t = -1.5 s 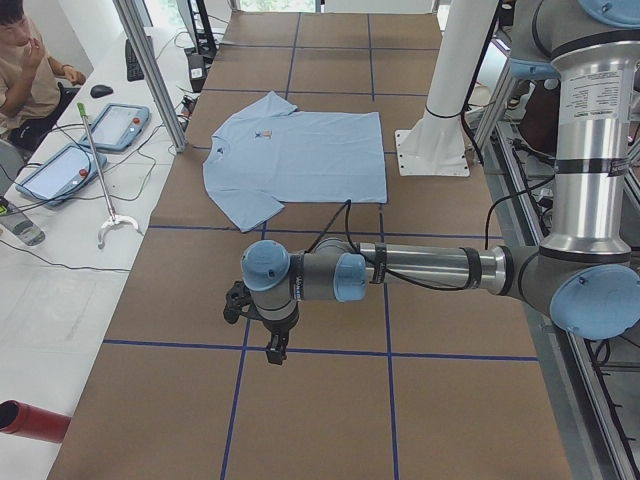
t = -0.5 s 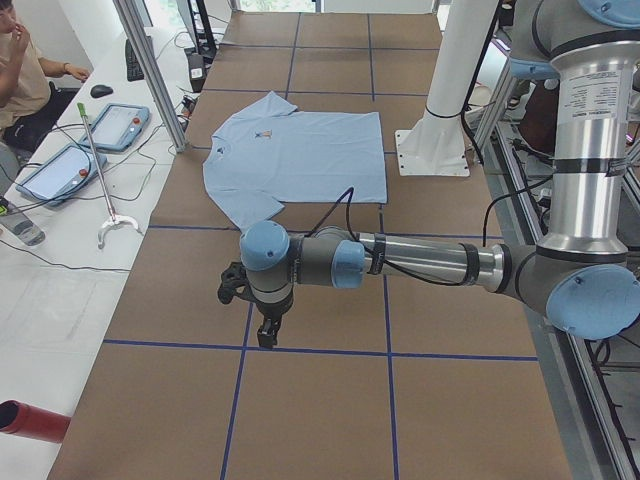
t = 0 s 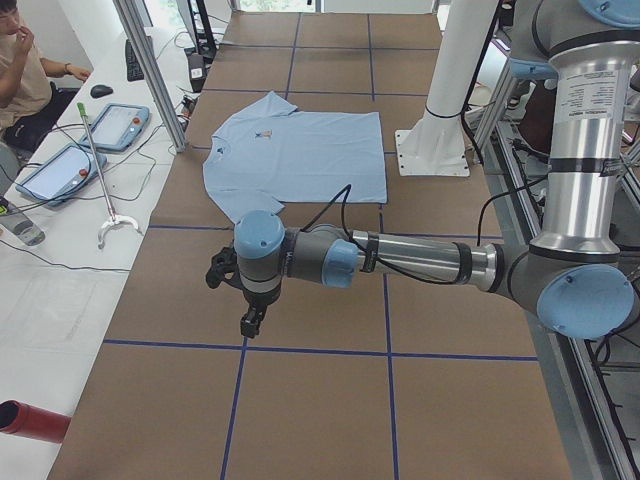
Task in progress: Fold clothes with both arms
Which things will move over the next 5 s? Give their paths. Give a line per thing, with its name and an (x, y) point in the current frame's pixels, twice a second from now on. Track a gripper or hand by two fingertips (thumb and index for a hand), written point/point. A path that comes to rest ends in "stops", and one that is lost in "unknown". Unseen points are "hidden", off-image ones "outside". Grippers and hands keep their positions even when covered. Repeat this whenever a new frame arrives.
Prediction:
robot's right gripper: (305, 9)/(302, 3) (289, 22)/(287, 17) (274, 55)/(274, 50) (275, 84)/(275, 78) (275, 93)/(275, 88) (273, 94)/(273, 90) (272, 94)/(272, 91) (271, 93)/(271, 93) (265, 94)/(265, 94) (261, 109)/(261, 109) (261, 124)/(261, 124)

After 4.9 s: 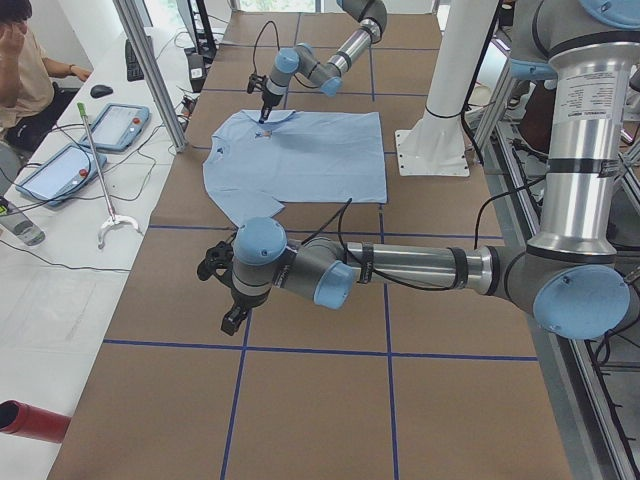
robot's left gripper: (234, 327)/(257, 297) (234, 327)/(256, 297) (225, 311)/(249, 283) (225, 270)/(243, 244) (231, 248)/(240, 225) (237, 237)/(241, 219) (243, 234)/(245, 222) (244, 234)/(245, 225) (242, 219)/(242, 219) (249, 190)/(249, 190) (259, 176)/(259, 176)
robot's right gripper: (261, 123)/(261, 123) (261, 127)/(261, 127) (257, 128)/(260, 118) (251, 105)/(252, 92) (249, 67)/(248, 56) (255, 44)/(252, 35) stops

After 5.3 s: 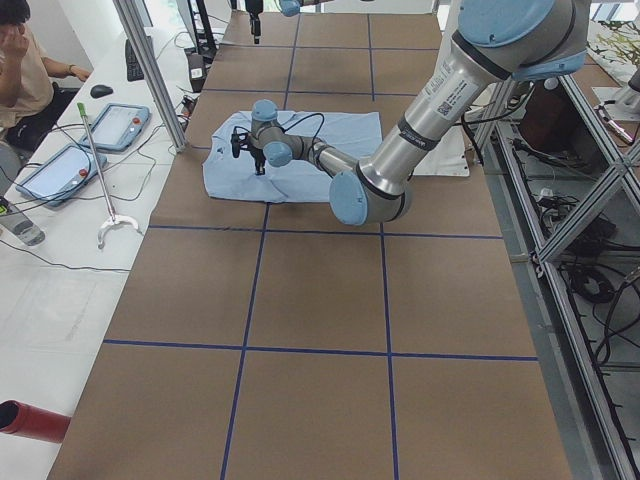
robot's left gripper: (259, 174)/(259, 174) (258, 174)/(258, 174) (267, 178)/(267, 161) (299, 180)/(299, 158) (342, 189)/(340, 167) (370, 198)/(365, 179) (384, 204)/(380, 188) (386, 204)/(383, 191) (385, 195)/(384, 193) (387, 189)/(387, 188) (387, 188)/(387, 188)
robot's right gripper: (257, 45)/(254, 36) (258, 48)/(255, 39) (274, 66)/(274, 57) (313, 82)/(316, 75) (352, 91)/(356, 86) (368, 99)/(373, 93) (369, 100)/(373, 94) (369, 100)/(373, 94) (369, 100)/(373, 94) (370, 104)/(375, 97) (373, 110)/(379, 105)

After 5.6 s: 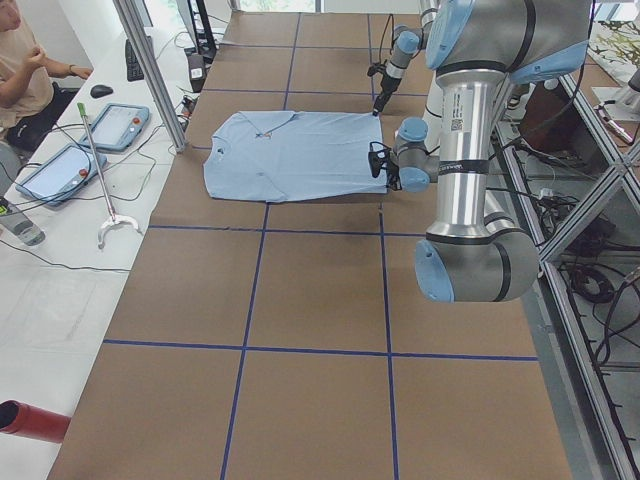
light blue T-shirt: (296, 156) (296, 156) (296, 155) (296, 154) (296, 156) (295, 157) (286, 158) (277, 159) stops
human hand on the left: (34, 50)/(39, 46) (51, 91)/(57, 91) (62, 117)/(68, 120) stops
human hand on the right: (83, 80)/(90, 78) (83, 80)/(90, 78) (83, 80)/(90, 78) (83, 80)/(90, 78) (83, 80)/(90, 78) (81, 78)/(87, 76) (48, 56)/(51, 50) (15, 33)/(15, 25) (2, 25)/(1, 16) stops
robot's left gripper: (388, 186)/(388, 186) (388, 185)/(388, 185) (388, 185)/(388, 184) (395, 164)/(395, 164) (386, 139)/(386, 139) (335, 138)/(335, 138) (295, 152)/(295, 152) (263, 172)/(263, 172) (246, 190)/(246, 190) (242, 194)/(242, 193) (242, 194)/(242, 194)
robot's right gripper: (374, 116)/(378, 112) (373, 114)/(375, 113) (373, 113)/(373, 113) (373, 96)/(373, 96) (363, 80)/(363, 80) (322, 77)/(322, 77) (288, 77)/(288, 77) (262, 87)/(262, 87) (253, 99)/(253, 99) (253, 105)/(253, 105) (252, 107)/(252, 107)

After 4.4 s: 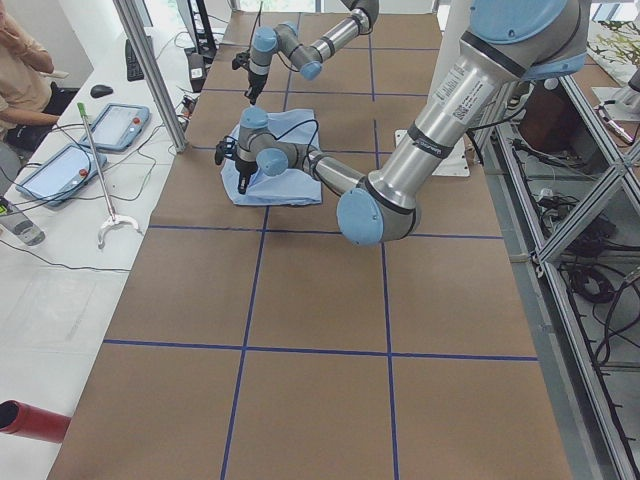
robot's left gripper: (243, 193)/(243, 193) (242, 194)/(242, 194) (242, 195)/(242, 194) (241, 195)/(242, 194) (241, 200)/(248, 183) (278, 203)/(284, 182) (305, 204)/(308, 184) (309, 203)/(310, 192) (312, 203)/(313, 192) (317, 202)/(317, 194) (312, 204)/(312, 204)
robot's right gripper: (252, 104)/(253, 104) (252, 107)/(252, 107) (250, 109)/(250, 109) (248, 111)/(248, 110) (243, 105)/(247, 96) (245, 100)/(250, 88) stops

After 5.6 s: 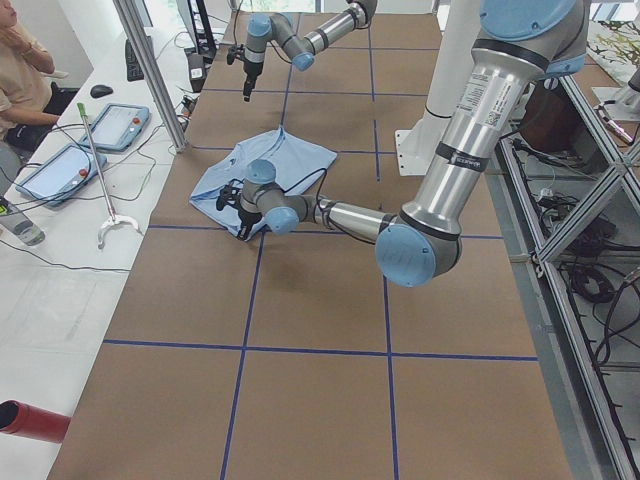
light blue T-shirt: (261, 179) (251, 187) (241, 194) (234, 200) (234, 200) (234, 200) (234, 200) (234, 200) (245, 188) (258, 175) (269, 163)
robot's left gripper: (248, 236)/(248, 236) (193, 242)/(193, 242) (180, 251)/(185, 246) (183, 246)/(199, 229) (184, 245)/(200, 227) stops
robot's right gripper: (247, 102)/(252, 89) (247, 101)/(252, 89) (253, 111)/(258, 99) (258, 133)/(264, 122) (265, 153)/(270, 142) (269, 157)/(273, 148) (270, 159)/(274, 150) (272, 157)/(273, 154) (270, 153)/(270, 153) (273, 141)/(273, 140) (302, 120)/(302, 120)

